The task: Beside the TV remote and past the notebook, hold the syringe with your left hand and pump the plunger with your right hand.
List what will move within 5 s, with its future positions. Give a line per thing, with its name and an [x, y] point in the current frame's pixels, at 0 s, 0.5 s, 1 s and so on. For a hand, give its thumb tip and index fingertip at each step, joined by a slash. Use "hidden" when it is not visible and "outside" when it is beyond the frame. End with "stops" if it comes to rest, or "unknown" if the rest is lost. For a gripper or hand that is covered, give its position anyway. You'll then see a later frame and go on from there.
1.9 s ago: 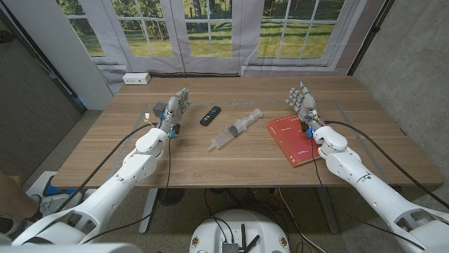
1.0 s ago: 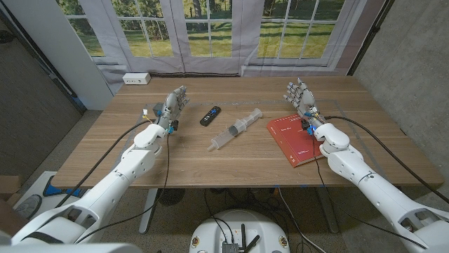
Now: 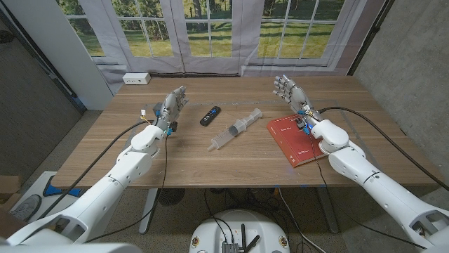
right hand: [283, 75]/[276, 77] [269, 77]/[265, 75] [256, 84]/[253, 77] [245, 97]/[242, 84] [236, 109]/[232, 91] [237, 115]/[230, 97] [237, 121]/[227, 103] [237, 128]/[225, 109] [236, 134]/[222, 115] [236, 136]/[220, 119] [236, 137]/[218, 123]

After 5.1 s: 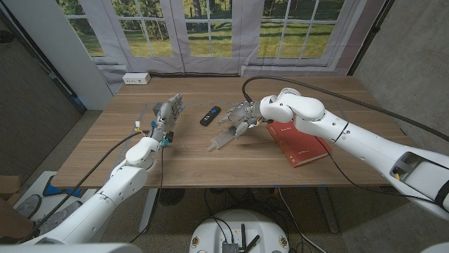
right hand: [236, 137]/[218, 124] [235, 138]/[217, 126] [235, 139]/[217, 129] [235, 139]/[218, 130] [234, 138]/[220, 132] [234, 136]/[222, 132] [234, 136]/[222, 132] [235, 136]/[224, 131] [235, 134]/[224, 129] [235, 132]/[224, 126] [234, 129]/[224, 120]

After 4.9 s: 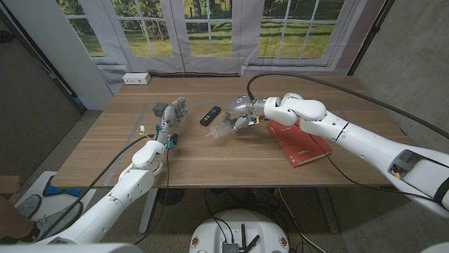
large clear plastic syringe: [236, 123] [236, 119] [236, 114] [236, 108] [239, 106] [240, 104] [242, 102] [244, 101] [245, 101] stops
left hand: [177, 103]/[182, 97] [177, 102]/[183, 97] [180, 100]/[185, 96] [181, 99]/[188, 94] [183, 99]/[190, 94] [185, 99]/[193, 93] [186, 99]/[194, 93] [188, 98]/[195, 93] [191, 97]/[199, 92] [195, 96]/[206, 91] [202, 96]/[213, 91]
right hand: [234, 129]/[224, 122] [232, 126]/[222, 115] [231, 119]/[224, 107] [231, 111]/[227, 98] [233, 106]/[230, 93] [233, 101]/[234, 89] [235, 97]/[237, 86] [237, 94]/[239, 84] stops

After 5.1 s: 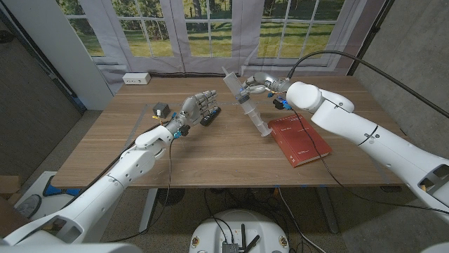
large clear plastic syringe: [247, 103] [248, 104] [248, 105] [246, 104] [247, 104] [250, 105] [253, 107] [255, 109] [257, 111] [258, 113] [258, 114]
left hand: [203, 96]/[215, 91] [207, 93]/[220, 87] [209, 92]/[222, 86] [216, 93]/[228, 89] [216, 94]/[227, 89] [213, 93]/[220, 86] [214, 94]/[213, 83] [212, 96]/[208, 80] [211, 97]/[210, 78] [213, 99]/[216, 76] [215, 101]/[221, 77]
right hand: [240, 95]/[241, 86] [241, 96]/[242, 88] [241, 96]/[242, 89] [239, 95]/[240, 88] [240, 95]/[241, 88] [242, 96]/[243, 89] [244, 98]/[246, 91] [245, 100]/[247, 93] [245, 102]/[248, 96] [245, 106]/[250, 100] [244, 108]/[250, 102]

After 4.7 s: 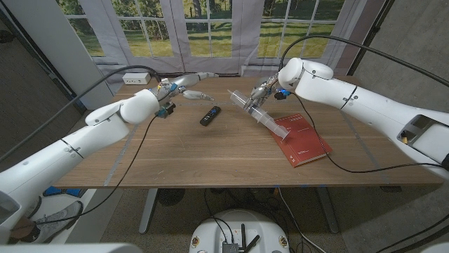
large clear plastic syringe: [258, 114] [257, 114] [257, 115] [254, 111] [251, 109] stops
left hand: [214, 100]/[218, 75] [215, 102]/[223, 79] [217, 105]/[228, 82] [219, 105]/[233, 85] [221, 105]/[236, 87] [222, 106]/[237, 89] [224, 106]/[238, 91] stops
right hand: [245, 108]/[250, 102] [244, 108]/[250, 103] [243, 108]/[250, 103] [240, 105]/[247, 101] stops

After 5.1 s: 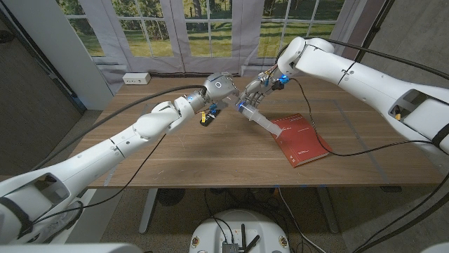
large clear plastic syringe: [249, 111] [248, 111] [247, 111] [246, 108] [245, 103] [245, 99] [245, 93] [249, 89] [254, 87] [258, 86] [260, 86]
left hand: [227, 105]/[236, 94] [225, 106]/[234, 95] [224, 106]/[233, 95] [223, 105]/[231, 94] [222, 104]/[228, 91] [220, 103]/[224, 89] [222, 102]/[223, 89] [226, 103]/[226, 89] [231, 105]/[230, 91] [239, 107]/[235, 94] [245, 109]/[240, 97]
right hand: [237, 105]/[246, 102] [238, 105]/[243, 105] [239, 104]/[242, 106] [246, 97]/[247, 101] [259, 88]/[256, 93] [272, 79]/[267, 85] [285, 74]/[278, 77] [294, 72]/[287, 73] [300, 72]/[294, 70] [302, 71]/[304, 68] [303, 70]/[311, 66]

